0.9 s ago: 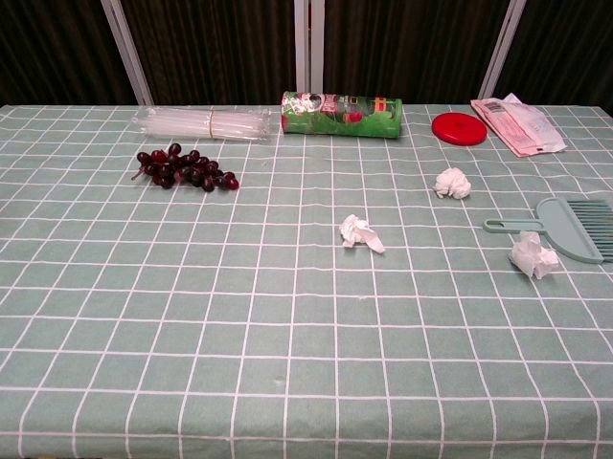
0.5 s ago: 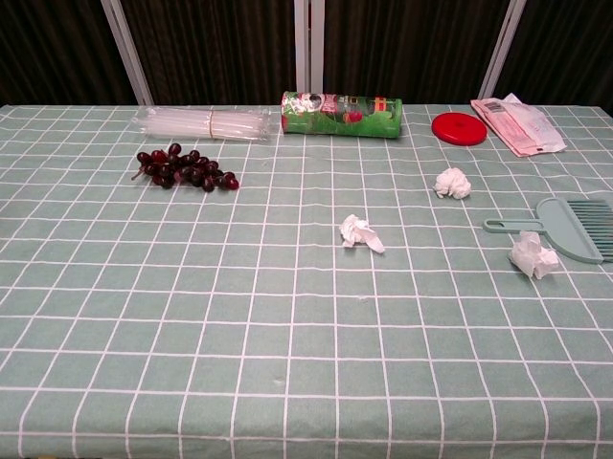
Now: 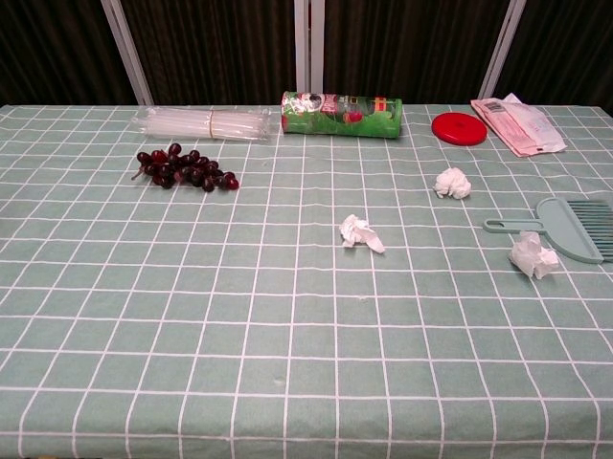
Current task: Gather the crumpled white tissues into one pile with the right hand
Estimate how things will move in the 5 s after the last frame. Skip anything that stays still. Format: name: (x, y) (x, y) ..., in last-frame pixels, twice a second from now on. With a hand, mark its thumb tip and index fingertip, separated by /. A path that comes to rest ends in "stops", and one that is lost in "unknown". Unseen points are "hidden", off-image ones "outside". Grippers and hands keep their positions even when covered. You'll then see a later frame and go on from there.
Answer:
gray-green hand brush: (569, 229) (569, 229) (569, 229) (569, 229) (584, 210) (586, 191) (573, 232) (468, 246) (399, 214) (451, 142) (460, 155)
crumpled white tissue: (533, 255) (533, 255) (533, 255) (533, 255) (533, 256) (533, 256) (533, 256) (457, 251) (390, 241) (376, 239) (376, 239)
twisted white tissue: (361, 233) (361, 233) (361, 233) (361, 233) (361, 233) (361, 233) (361, 233) (361, 233) (344, 235) stops
right robot hand: outside (554, 218)/(528, 183) (522, 237)/(498, 206) (518, 236)/(501, 215) (534, 217)/(520, 197) (548, 175)/(537, 153) (540, 194)/(532, 172) (435, 207)/(428, 186) (361, 182)/(353, 162) (412, 116)/(404, 96) (423, 132)/(414, 114)

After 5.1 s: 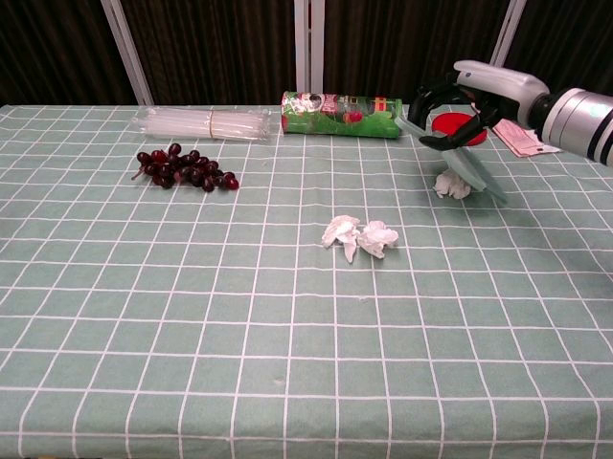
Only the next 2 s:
gray-green hand brush: (459, 162) (398, 191) (354, 201) (418, 165) (515, 196)
crumpled white tissue: (376, 239) (371, 243) (359, 252) stops
twisted white tissue: (341, 235) (336, 239) (323, 247) stops
crumpled white tissue: (452, 184) (399, 203) (352, 220) (343, 224) (343, 224)
right robot hand: (421, 140)/(413, 122) (359, 164)/(350, 149) (317, 169)/(307, 152) (384, 137)/(375, 117) (473, 194)/(453, 174)

